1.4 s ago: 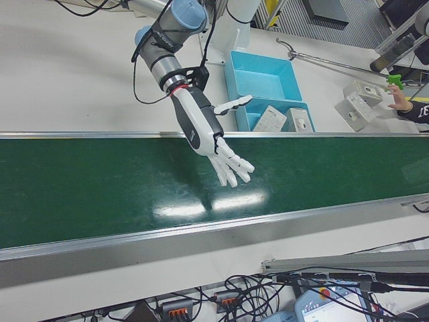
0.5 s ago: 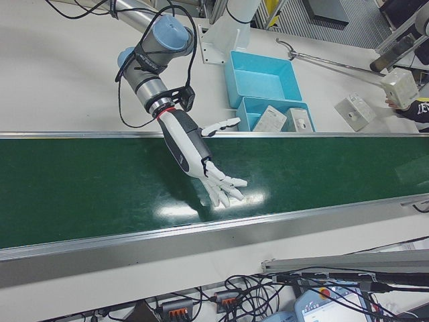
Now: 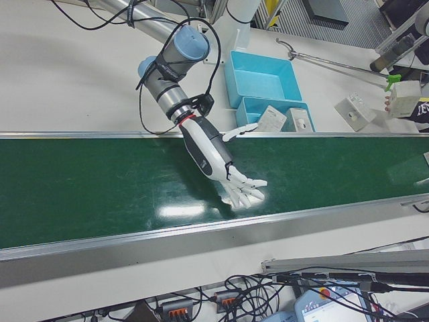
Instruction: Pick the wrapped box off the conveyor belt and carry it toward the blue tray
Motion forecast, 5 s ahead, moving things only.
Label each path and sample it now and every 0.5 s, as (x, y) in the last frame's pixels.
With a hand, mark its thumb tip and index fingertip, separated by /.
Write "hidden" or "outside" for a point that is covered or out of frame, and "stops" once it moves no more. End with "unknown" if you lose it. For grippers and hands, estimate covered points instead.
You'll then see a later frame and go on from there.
large plastic-wrapped white box: (428, 158) (428, 158) (427, 158) (427, 158) (425, 157) (423, 156) (419, 156) (414, 156) (409, 156) (403, 157) (396, 157)
small plastic-wrapped white box: (404, 99) (400, 103) (395, 108) (391, 112) stops
white five-fingered robot hand: (257, 125)/(267, 183) (265, 119)/(276, 173) (272, 112)/(285, 163) (280, 106)/(294, 153) (266, 112)/(277, 165) (251, 118)/(261, 178) (251, 122)/(260, 183) (255, 125)/(263, 186) (258, 129)/(266, 189) (261, 127)/(270, 189) (264, 123)/(274, 188)

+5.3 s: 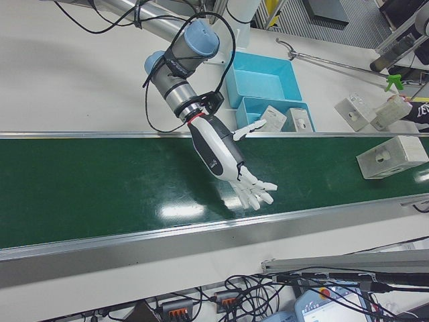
large plastic-wrapped white box: (392, 157) (384, 157) (375, 158) (366, 158) (358, 158) (349, 159) (340, 159) (331, 160) (322, 160) (312, 160) (300, 161)

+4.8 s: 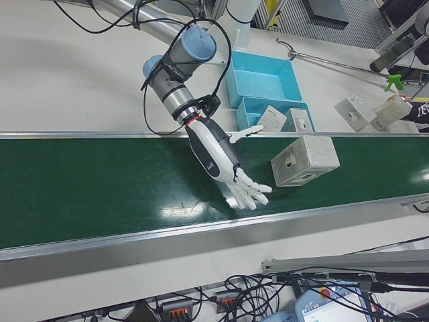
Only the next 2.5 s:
large plastic-wrapped white box: (305, 160) (293, 161) (282, 161) (279, 155) (283, 145) (287, 134)
white five-fingered robot hand: (263, 127)/(271, 190) (263, 127)/(272, 189) (263, 127)/(273, 189) (269, 123)/(277, 182) (278, 116)/(283, 172) (287, 109)/(289, 161)

